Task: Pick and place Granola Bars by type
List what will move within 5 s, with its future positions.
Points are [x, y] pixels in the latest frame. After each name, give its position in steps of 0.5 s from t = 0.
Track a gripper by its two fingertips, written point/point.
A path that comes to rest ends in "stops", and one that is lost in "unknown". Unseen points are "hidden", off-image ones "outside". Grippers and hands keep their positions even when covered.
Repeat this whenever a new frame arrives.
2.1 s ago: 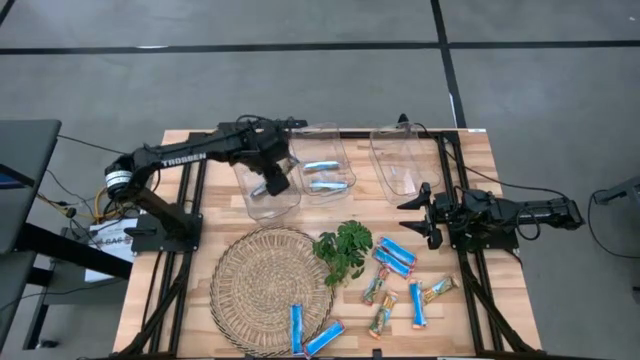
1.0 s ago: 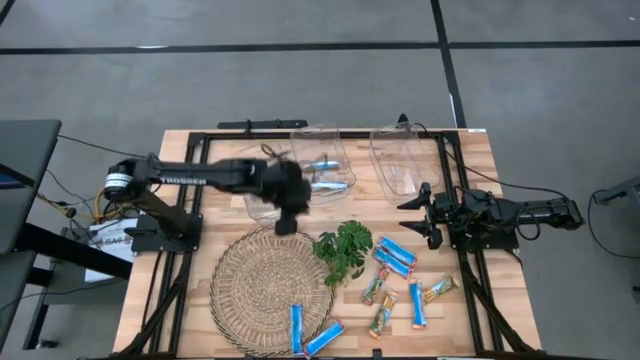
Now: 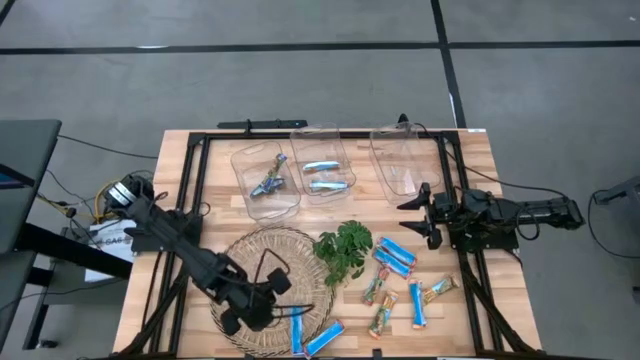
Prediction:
blue granola bar: [296, 329] [296, 329] [296, 329] [296, 329] [296, 330] [299, 333] [300, 325] [295, 273] [279, 209] [270, 181] [263, 170]
robot's left gripper: [276, 309]/[273, 312] [286, 320]/[279, 323] [297, 327]/[284, 332] [302, 322]/[289, 325] [304, 325]/[292, 327] [298, 326]/[296, 326] [306, 322]/[304, 323] [294, 265]/[293, 267] [274, 204]/[273, 206] [258, 158]/[259, 160] [260, 172]/[260, 174]

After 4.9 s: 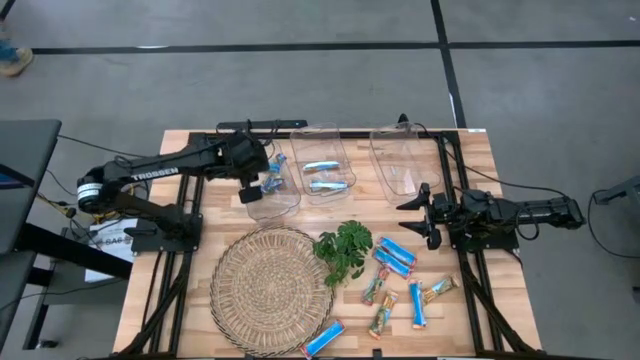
blue granola bar: [263, 167] [263, 178] [270, 186] [274, 200] stops
robot's left gripper: [258, 169]/[259, 171] [262, 182]/[262, 184] [265, 178]/[267, 185] [282, 188]/[283, 199] [287, 255]/[282, 267] [288, 310]/[282, 322] [300, 308]/[296, 320] [321, 320]/[319, 331] [324, 325]/[322, 337] [323, 333]/[319, 351] [329, 331]/[324, 349]

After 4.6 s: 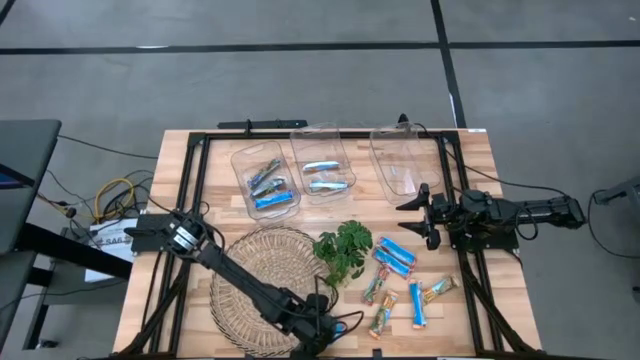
blue granola bar: [323, 338] [323, 338] [323, 338] [324, 340] [327, 342] [340, 342] [367, 331] [402, 285] [407, 205] [397, 146] [398, 143]
robot's left gripper: [325, 332]/[320, 351] [328, 331]/[323, 349] [328, 334]/[323, 351] [326, 339]/[324, 347] [327, 343]/[327, 343] [338, 344]/[338, 344] [370, 333]/[370, 333] [403, 285]/[403, 285] [406, 199]/[406, 199] [392, 138]/[392, 138] [396, 141]/[396, 141]

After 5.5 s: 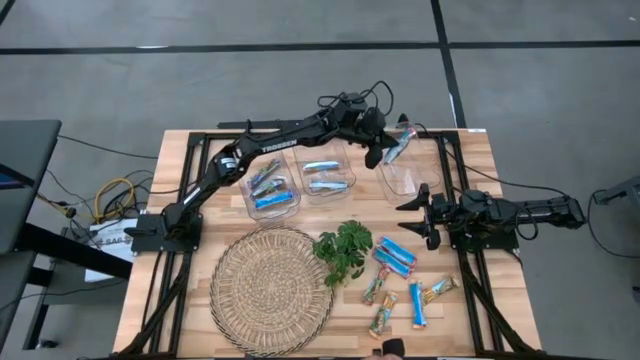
blue granola bar: [399, 146] [399, 154] [398, 161] stops
robot's left gripper: [397, 143]/[397, 143] [399, 146]/[400, 148] [400, 143]/[401, 154] [406, 152]/[406, 163] [382, 170]/[381, 182] [333, 189]/[331, 202] [288, 197]/[286, 210] [262, 212]/[261, 224] [256, 226]/[253, 237] [254, 225]/[250, 237] [250, 210]/[249, 224]

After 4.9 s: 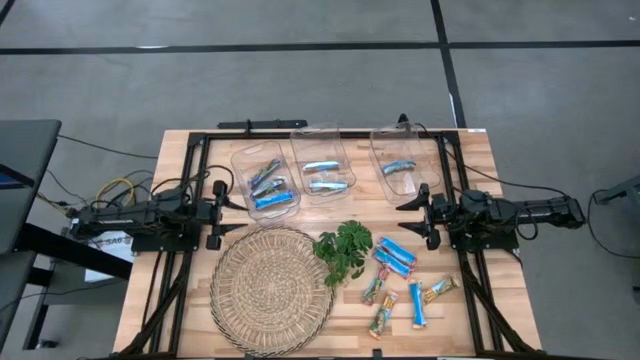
robot's right gripper: [397, 224]/[395, 210] [397, 224]/[395, 210] [397, 224]/[395, 210] [397, 224]/[395, 210] [398, 216]/[397, 211] [391, 252]/[394, 241] [404, 262]/[410, 250] [400, 250]/[407, 238] [395, 254]/[401, 242] [393, 253]/[397, 246] [388, 239]/[389, 238]

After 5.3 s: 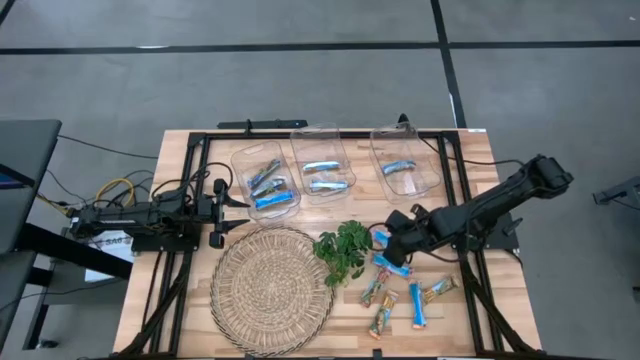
robot's right gripper: [392, 235]/[392, 235] [391, 247]/[396, 236] [389, 251]/[396, 235] [389, 253]/[395, 237] [388, 249]/[391, 242] [387, 245]/[389, 242] [386, 247]/[389, 241] [383, 251]/[391, 235] [386, 250]/[395, 234] [385, 253]/[391, 240] [387, 248]/[388, 246]

